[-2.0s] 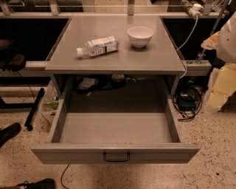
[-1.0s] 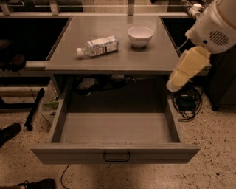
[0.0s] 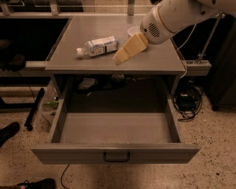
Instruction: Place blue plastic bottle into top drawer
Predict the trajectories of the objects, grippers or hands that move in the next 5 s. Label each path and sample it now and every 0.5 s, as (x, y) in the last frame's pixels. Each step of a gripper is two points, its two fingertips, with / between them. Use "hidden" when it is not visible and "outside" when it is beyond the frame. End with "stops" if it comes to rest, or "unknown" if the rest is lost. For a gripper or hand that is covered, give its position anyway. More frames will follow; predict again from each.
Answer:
robot gripper: (117, 61)/(144, 26) (118, 60)/(144, 25) (117, 57)/(141, 26) (115, 54)/(136, 27) (112, 53)/(132, 27) (110, 51)/(127, 27) (109, 51)/(124, 27) (105, 50)/(118, 26) (102, 49)/(115, 26) (100, 50)/(113, 28) (99, 52)/(113, 31)

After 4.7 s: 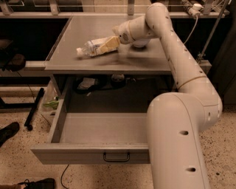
clear plastic bottle with blue and white label: (99, 47) (99, 47) (99, 47) (99, 47) (99, 47) (97, 48) (95, 48) (96, 48) (98, 49) (102, 51) (107, 54)
robot gripper: (99, 51)/(113, 29) (99, 52)/(113, 31) (100, 54)/(114, 34) (101, 55)/(115, 36) (103, 56)/(116, 38) (104, 55)/(115, 40) (106, 53)/(114, 41) (108, 53)/(115, 42) (111, 53)/(118, 42) (115, 55)/(121, 44) (120, 58)/(126, 47)

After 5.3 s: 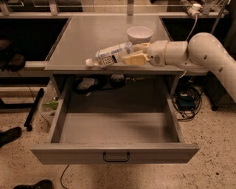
clear plastic bottle with blue and white label: (111, 55) (116, 60) (122, 65) (130, 77) (129, 81) (124, 90) (118, 103) (113, 111) (110, 114) stops
robot gripper: (124, 60)/(130, 48) (129, 64)/(136, 51) (135, 70)/(142, 56) (139, 79)/(147, 64) (138, 82)/(146, 68) (133, 91)/(141, 77) (125, 104)/(133, 91) (120, 112)/(128, 99) (116, 117)/(124, 104) (116, 120)/(123, 107) (117, 122)/(124, 109)

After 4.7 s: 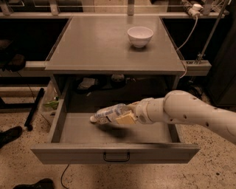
clear plastic bottle with blue and white label: (110, 114) (109, 116) (109, 117) (108, 118) (108, 119) (111, 116) (113, 118) stops
robot gripper: (117, 120)/(124, 108) (118, 123)/(124, 110) (119, 125)/(125, 112) (119, 127)/(126, 113) (120, 128)/(126, 114) (121, 127)/(130, 110) (121, 130)/(136, 103) (127, 127)/(143, 95) (135, 118)/(152, 87) (143, 111)/(161, 79) (152, 105)/(170, 70)

